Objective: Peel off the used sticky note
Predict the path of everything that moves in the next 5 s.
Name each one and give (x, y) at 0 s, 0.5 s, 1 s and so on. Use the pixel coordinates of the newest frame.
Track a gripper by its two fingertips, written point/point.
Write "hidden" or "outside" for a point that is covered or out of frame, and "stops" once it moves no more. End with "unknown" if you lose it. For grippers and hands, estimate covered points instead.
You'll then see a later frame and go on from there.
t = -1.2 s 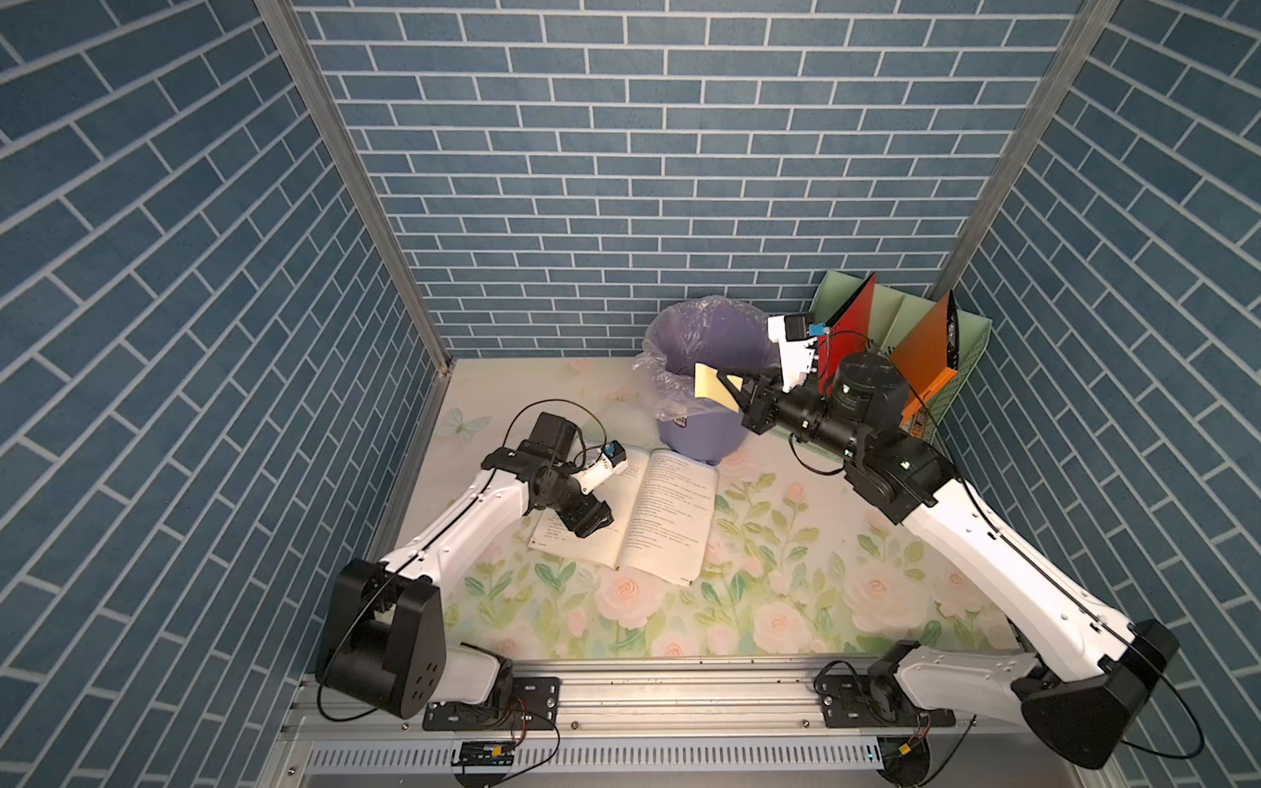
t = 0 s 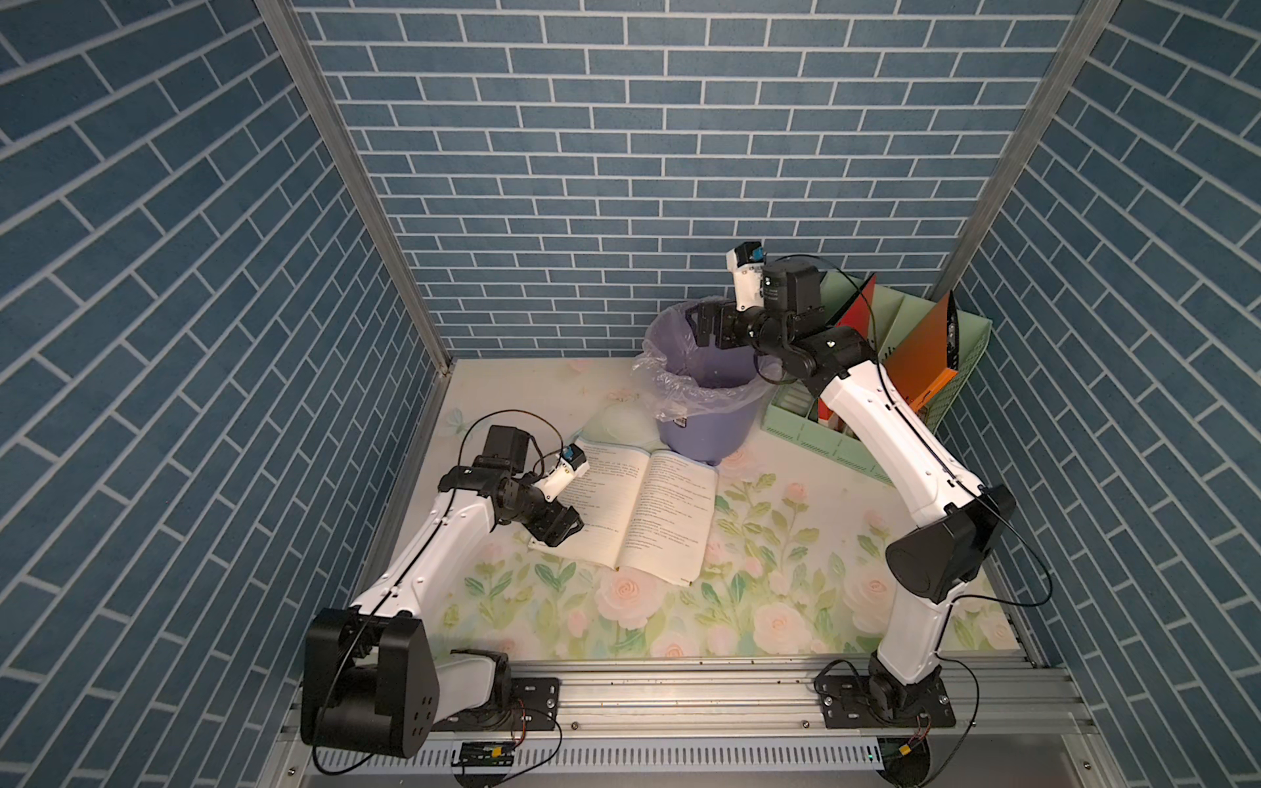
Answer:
textbook with yellow cover: (628, 510) (628, 510) (628, 510) (628, 510) (628, 510) (614, 507) (600, 505) (589, 502) (590, 500) (591, 498) (631, 497)
robot's left gripper: (555, 503)/(581, 526) (555, 487)/(582, 510) (552, 487)/(579, 509) (548, 488)/(574, 504) (544, 497)/(568, 514) (541, 493)/(566, 511) (519, 478)/(546, 495) (518, 466)/(545, 481) (547, 492)/(561, 500) stops
robot's right gripper: (685, 315)/(732, 308) (685, 352)/(730, 322) (708, 386)/(756, 374) (727, 523)/(761, 535) (701, 519)/(727, 537) (669, 511)/(686, 529) (583, 484)/(604, 487) (604, 509)/(634, 512) (626, 505)/(654, 517) (604, 488)/(626, 505) (587, 492)/(588, 494)

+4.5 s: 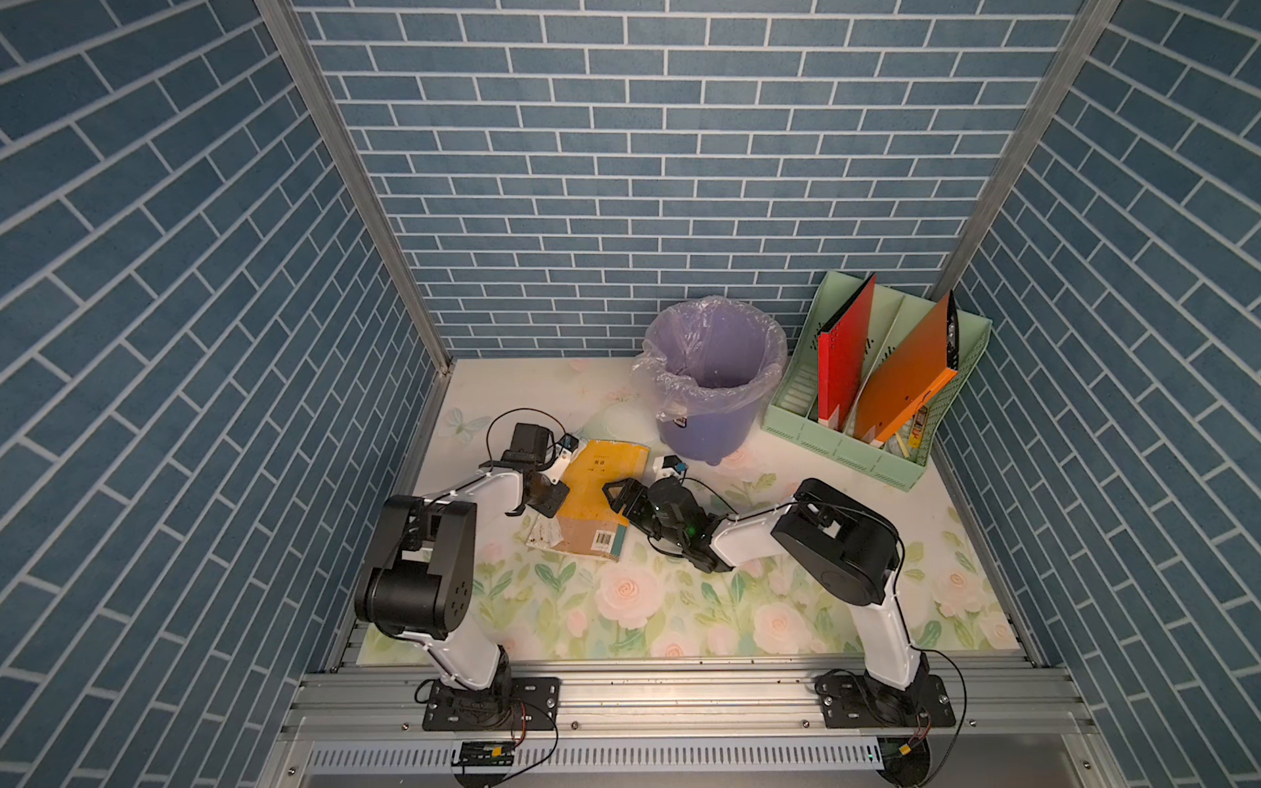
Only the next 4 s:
textbook with yellow cover: (591, 498) (631, 497) (672, 496) (709, 494) (645, 518) (619, 528) stops
robot's left gripper: (547, 491)/(557, 497) (545, 490)/(555, 496) (491, 449)/(508, 455) (495, 458)/(512, 464) (487, 458)/(515, 468) (481, 458)/(529, 468) (487, 473)/(534, 474) (494, 479)/(541, 480) (486, 455)/(536, 451)
robot's right gripper: (604, 488)/(626, 505) (587, 492)/(588, 494) (607, 506)/(611, 505) (709, 534)/(713, 531) (542, 532)/(590, 507) (663, 482)/(713, 472) (856, 463)/(909, 485) (872, 482)/(924, 504) (841, 455)/(893, 460)

